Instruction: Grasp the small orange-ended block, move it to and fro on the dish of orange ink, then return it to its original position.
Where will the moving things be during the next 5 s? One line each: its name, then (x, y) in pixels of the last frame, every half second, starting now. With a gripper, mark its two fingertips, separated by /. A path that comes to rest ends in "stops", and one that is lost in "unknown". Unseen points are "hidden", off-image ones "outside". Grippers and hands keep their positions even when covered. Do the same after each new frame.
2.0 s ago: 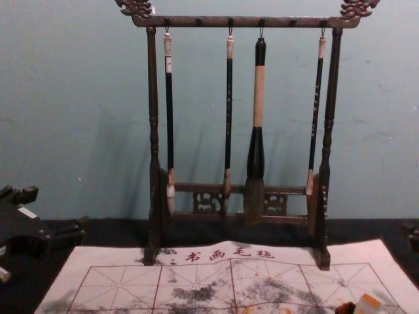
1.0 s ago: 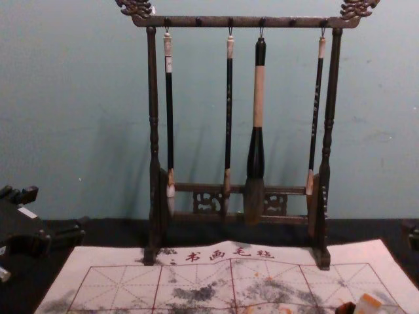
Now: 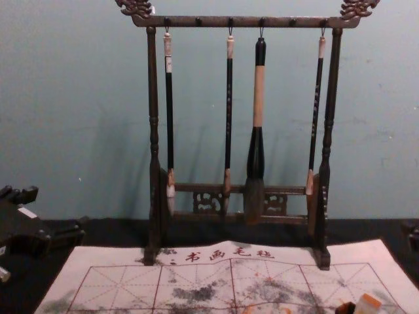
robot's right gripper: (408, 225)/outside (408, 210)/outside (417, 228)/outside (393, 294)/outside outside/(401, 282) outside/(387, 285) outside/(386, 287) outside/(385, 286) outside/(385, 286) outside/(378, 291) (367, 309)/(374, 301)

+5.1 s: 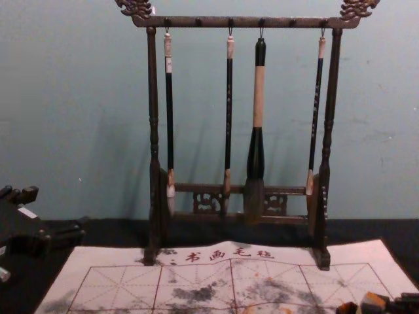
small orange-ended block: (370, 306) (370, 306) (370, 300) (367, 278) (346, 259) (309, 274) (284, 293) (263, 309) (254, 311) (244, 313) (234, 312)
robot's right gripper: (369, 308)/(374, 302) (369, 308)/(374, 303) (372, 299)/(376, 294) (379, 262)/(383, 258) (355, 237)/(359, 233) (306, 269)/(310, 263) (279, 297)/(283, 289) outside/(264, 307) outside outside outside

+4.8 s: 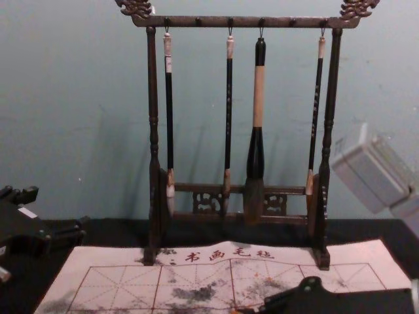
small orange-ended block: (237, 313) (228, 310) (241, 307) (253, 303) (265, 300) (270, 304) (266, 309) (255, 312) (243, 311) (237, 308) (246, 303)
robot's right gripper: outside outside/(231, 310) (230, 298)/(234, 291) (242, 290)/(246, 284) (264, 293)/(267, 287) (269, 302)/(272, 295) outside/(268, 310) outside outside outside/(235, 309) (246, 298)/(249, 291)

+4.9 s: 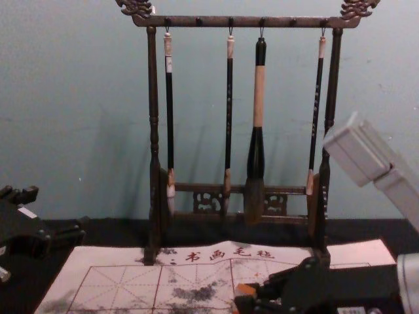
small orange-ended block: (242, 303) (263, 302) (263, 310) (245, 311) (230, 310) (234, 305) (253, 302) (271, 307) (271, 310) (265, 308) (259, 305)
robot's right gripper: (242, 301)/(245, 294) (262, 300)/(265, 294) outside/(264, 313) outside outside (228, 308)/(232, 301) (251, 298)/(255, 292) (272, 311)/(275, 304) outside outside (253, 310)/(256, 303)

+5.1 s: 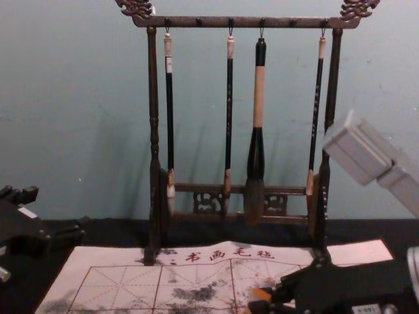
small orange-ended block: (258, 305) (273, 305) (293, 294) (313, 280) (359, 264) (379, 283) (376, 292) (374, 297) (372, 301) (370, 304) (369, 305)
robot's right gripper: (257, 308)/(259, 301) (272, 308)/(275, 301) (282, 300)/(285, 293) (313, 276)/(316, 269) (364, 254)/(367, 248) (385, 271)/(389, 265) (383, 280)/(386, 274) (377, 289)/(380, 283) (373, 299)/(376, 293) (368, 305)/(372, 299) (367, 307)/(370, 301)

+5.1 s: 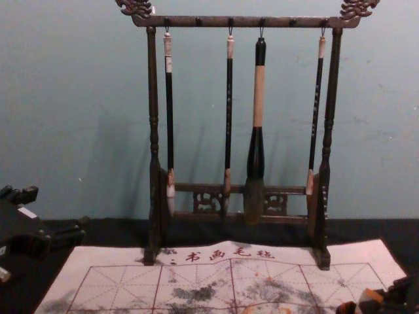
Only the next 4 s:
robot's right gripper: (367, 307)/(370, 301) (367, 306)/(371, 301) outside/(372, 293) outside/(378, 283) outside/(378, 282) (348, 236)/(386, 206) (403, 225)/outside (418, 259)/outside (418, 256)/outside

